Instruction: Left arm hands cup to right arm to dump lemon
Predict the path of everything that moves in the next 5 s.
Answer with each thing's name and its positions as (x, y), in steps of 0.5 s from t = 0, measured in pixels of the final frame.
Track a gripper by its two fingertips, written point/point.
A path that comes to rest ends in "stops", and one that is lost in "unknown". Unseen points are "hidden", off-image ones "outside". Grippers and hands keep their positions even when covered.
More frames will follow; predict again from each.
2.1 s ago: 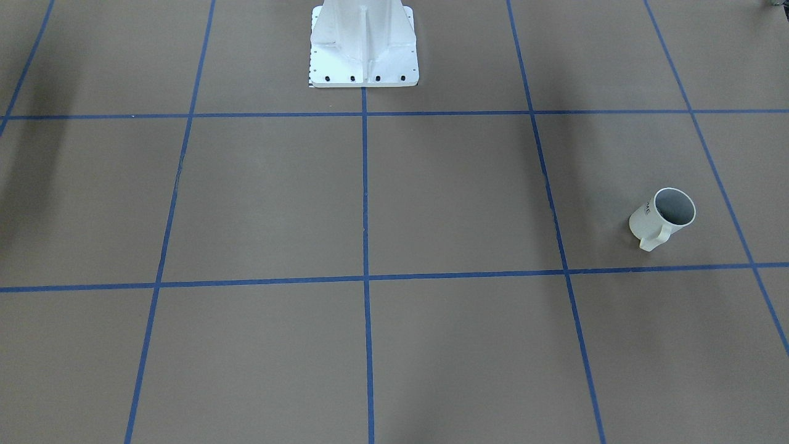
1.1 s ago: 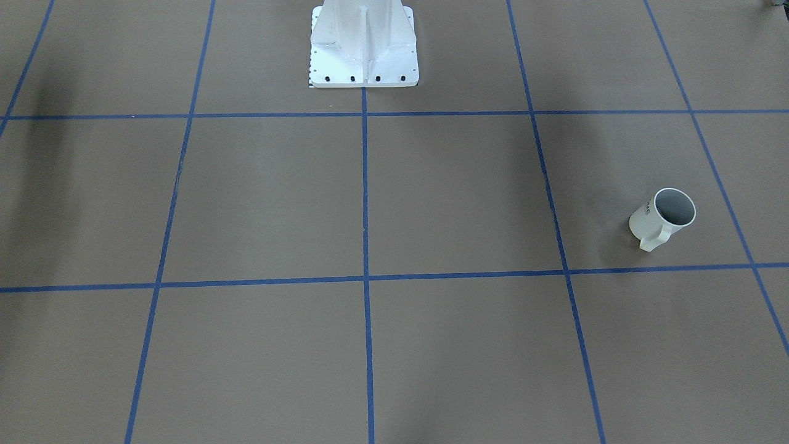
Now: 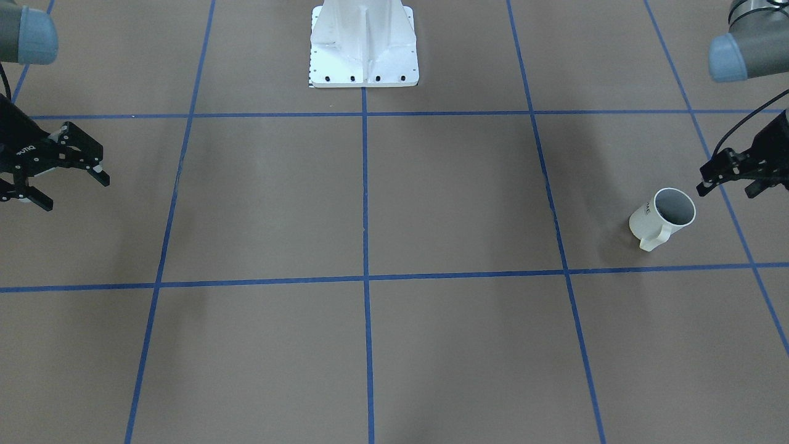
white mug: (661, 218) (661, 218) (661, 218) (660, 218) (654, 213) (648, 209) (619, 212) (575, 220) (530, 228) (476, 212) (425, 197)
robot's left gripper: (746, 194)/(701, 192) (723, 225)/(678, 224) (711, 213)/(669, 210) (708, 205)/(672, 202) (689, 207)/(681, 206) (680, 203)/(678, 203) (666, 201)/(664, 201) (617, 204)/(616, 204) (550, 196)/(550, 197) (485, 178)/(484, 179) (445, 164)/(445, 165)
robot's right gripper: (106, 184)/(54, 207) (116, 182)/(64, 206) (118, 181)/(65, 205) (120, 180)/(68, 203) (120, 179)/(69, 203) (127, 181)/(77, 209) (156, 194)/(107, 230) (222, 226)/(163, 263) (319, 208)/(264, 238) (382, 169)/(337, 193) (396, 161)/(351, 179)

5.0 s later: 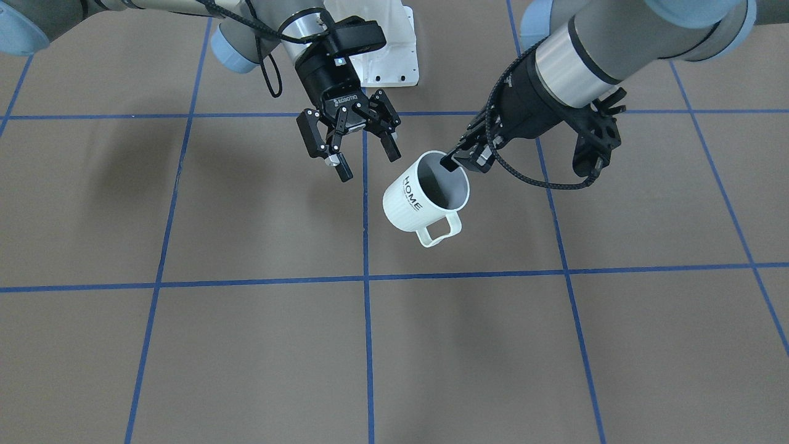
white mug: (425, 197) (411, 186) (396, 175) (382, 164) (380, 161) (375, 160) (344, 167) (313, 174) (281, 181) (213, 167) (142, 154)
yellow-green sliced lemon: hidden hidden hidden hidden hidden hidden hidden hidden (281, 184) (215, 170) (138, 155)
robot's left gripper: (447, 165)/(447, 166) (416, 146)/(415, 147) (403, 136)/(402, 138) (401, 134)/(400, 135) (398, 132)/(397, 133) (401, 119)/(388, 132) (474, 112)/(445, 140) (572, 148)/(547, 166) (639, 194)/(608, 198) (699, 212)/(656, 203) (734, 212)/(687, 200)
robot's right gripper: (396, 161)/(351, 180) (397, 160)/(352, 177) (398, 159)/(353, 177) (395, 162)/(350, 179) (395, 164)/(353, 179) (393, 165)/(355, 178) (380, 171)/(341, 184) (342, 177)/(295, 191) (309, 189)/(255, 204) (255, 187)/(196, 203) (189, 154)/(131, 172)

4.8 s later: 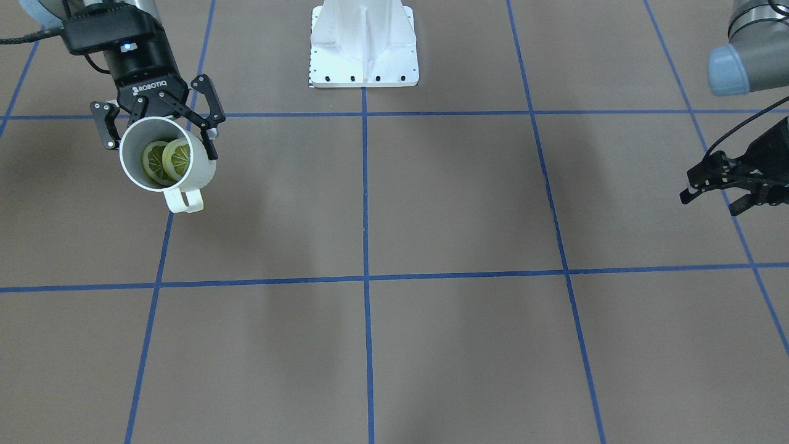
white mug: (168, 158) (89, 146) (33, 138) hidden hidden hidden hidden hidden hidden hidden hidden
yellow-green sliced lemon: (170, 160) (72, 144) (2, 132) hidden hidden hidden hidden hidden hidden hidden hidden
robot's right gripper: (213, 163)/(153, 180) (130, 139)/(76, 159) (41, 134)/(0, 157) outside outside outside outside outside outside outside outside

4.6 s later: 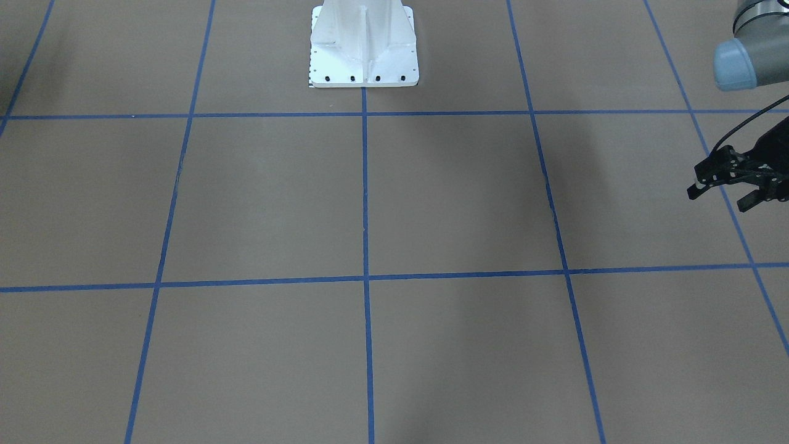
white mug: hidden hidden hidden hidden (58, 244) (180, 261) (258, 250) (329, 236) (350, 224) (359, 216) (363, 213)
robot's left gripper: (737, 208)/(690, 196) (737, 208)/(691, 196) (736, 204)/(691, 193) (725, 198)/(680, 189) (641, 192)/(598, 181) (572, 191)/(530, 189) (517, 184)/(477, 192) (466, 189)/(425, 205) (439, 186)/(396, 203) (419, 191)/(388, 203) (409, 192)/(386, 200)
robot's right gripper: outside outside outside outside (99, 225)/(56, 260) (215, 249)/(169, 282) (291, 253)/(246, 278) (348, 240)/(305, 253) (365, 229)/(326, 239) (376, 219)/(337, 228) (379, 216)/(339, 225)

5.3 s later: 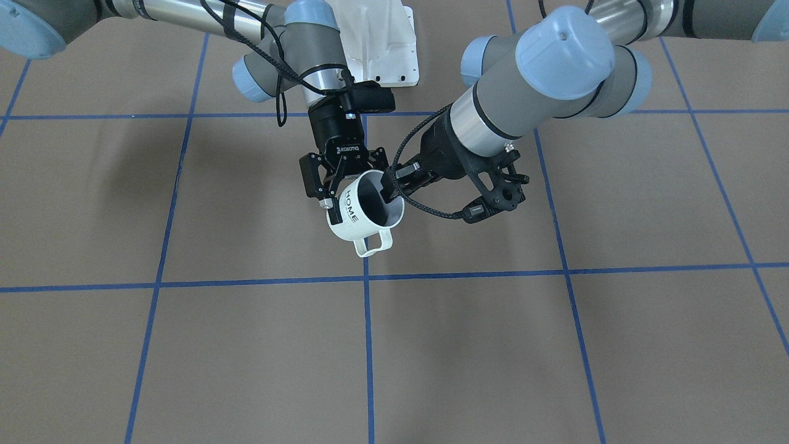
white mug: (365, 211) (366, 211) (366, 210) (367, 210) (371, 214) (378, 220) (398, 228) (481, 222) (555, 218) (595, 218) (635, 217)
robot's left gripper: (404, 191)/(384, 198) (397, 193)/(389, 196) (394, 195)/(392, 195) (394, 195)/(393, 195) (397, 198)/(395, 198) (404, 206)/(402, 207) (426, 213)/(424, 213) (497, 207)/(495, 208) (598, 209)/(596, 209) (664, 205)/(663, 205) (683, 206)/(682, 206)
robot's right gripper: (380, 216)/(340, 224) (381, 215)/(341, 224) (383, 211)/(338, 220) (386, 198)/(341, 208) (386, 148)/(340, 158) (379, 125)/(327, 138) (336, 180)/(278, 200) (248, 215)/(188, 237) (139, 231)/(73, 251) (29, 228)/outside outside

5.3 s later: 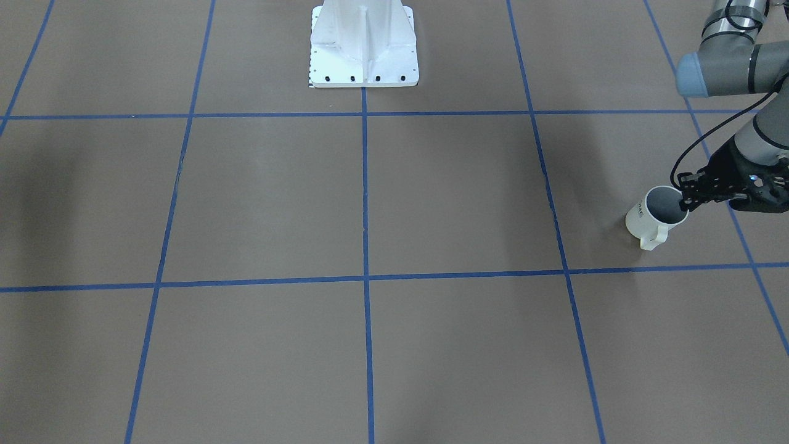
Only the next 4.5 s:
robot's left gripper: (685, 208)/(682, 208) (702, 207)/(676, 205) (787, 197)/(738, 189) outside outside outside outside outside stops

